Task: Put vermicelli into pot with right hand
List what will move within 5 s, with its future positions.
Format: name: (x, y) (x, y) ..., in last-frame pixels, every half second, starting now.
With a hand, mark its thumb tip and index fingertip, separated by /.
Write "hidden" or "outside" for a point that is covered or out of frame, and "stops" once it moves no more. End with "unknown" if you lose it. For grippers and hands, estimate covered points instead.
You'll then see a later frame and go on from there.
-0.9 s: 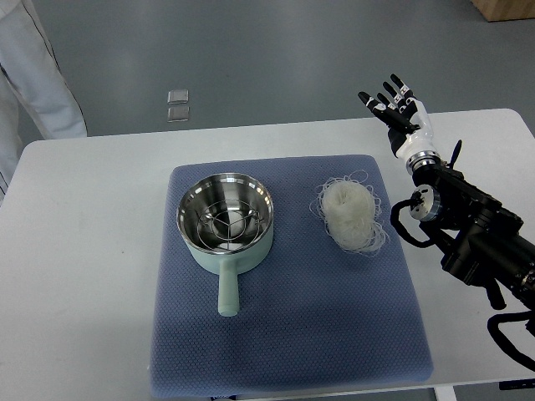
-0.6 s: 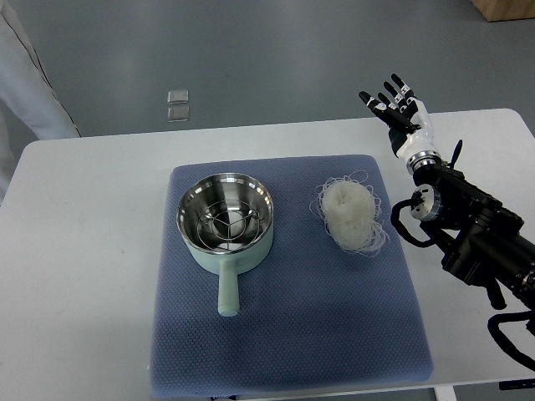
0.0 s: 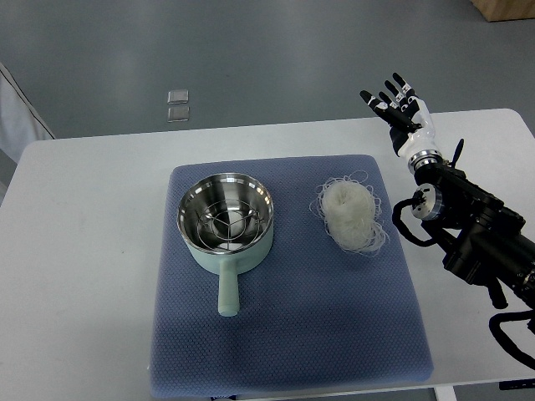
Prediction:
white vermicelli bundle: (349, 214) (349, 214) (349, 214) (349, 214) (349, 214) (349, 214) (349, 215) (349, 218) (346, 218) (329, 205) (277, 172)
right five-fingered robot hand: (363, 94)/(395, 75) (360, 97)/(390, 73) (351, 108)/(371, 66) (345, 123)/(352, 63) (374, 177)/(340, 134) (387, 213)/(330, 181) (381, 225)/(324, 195) (374, 231)/(323, 204) (362, 221)/(324, 201) (340, 196)/(312, 178) (289, 159)/(258, 140)

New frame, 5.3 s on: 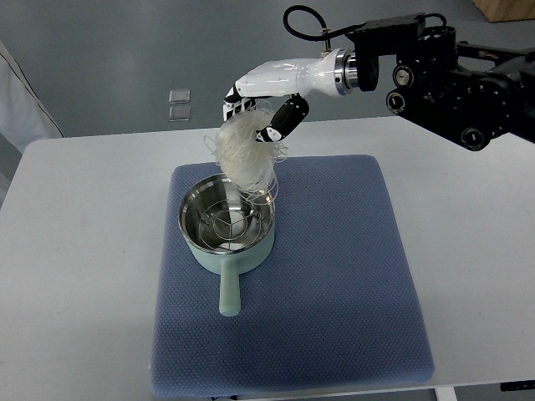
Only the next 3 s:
white vermicelli bundle: (246, 152) (221, 202) (227, 218) stops
right five-fingered robot hand: (258, 137)/(226, 116) (230, 184)/(197, 166) (228, 181)/(192, 153) (216, 130)/(182, 68) (247, 104)/(232, 44) (298, 89)/(310, 51) (336, 79)/(368, 55)

